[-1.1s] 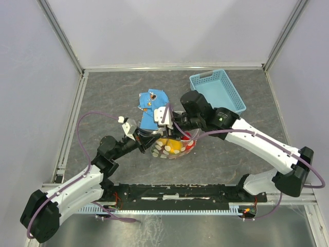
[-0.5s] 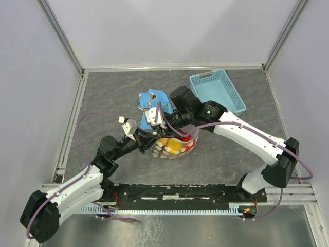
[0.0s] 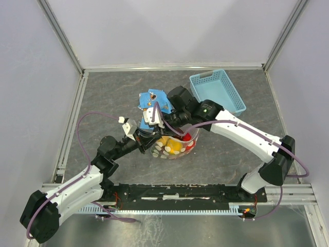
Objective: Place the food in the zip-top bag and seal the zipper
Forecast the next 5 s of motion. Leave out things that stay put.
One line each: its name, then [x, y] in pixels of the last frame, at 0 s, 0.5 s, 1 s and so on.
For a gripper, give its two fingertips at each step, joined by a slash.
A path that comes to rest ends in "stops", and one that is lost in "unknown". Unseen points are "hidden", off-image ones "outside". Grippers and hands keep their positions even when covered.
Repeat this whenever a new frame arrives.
clear polka-dot zip-top bag with fruit: [175, 142] [174, 143] [172, 143] [171, 142] [169, 142] [168, 138] [174, 134] [178, 129] stops
robot's left gripper: [161, 135]/[161, 135] [160, 135]/[160, 135] [158, 132]/[158, 132] [152, 128]/[152, 128] [146, 126]/[146, 126] [145, 126]/[145, 126] [151, 123]/[151, 123] [159, 109]/[159, 109] [155, 121]/[155, 121] [139, 128]/[146, 130] [108, 123]/[120, 123]
robot's right gripper: [154, 136]/[153, 133] [156, 131]/[156, 131] [165, 128]/[165, 128] [176, 127]/[176, 127] [186, 127]/[186, 127] [198, 128]/[198, 128] [205, 121]/[205, 121] [210, 106]/[210, 106] [207, 123]/[207, 123] [205, 135]/[217, 127] [232, 130]/[252, 128]

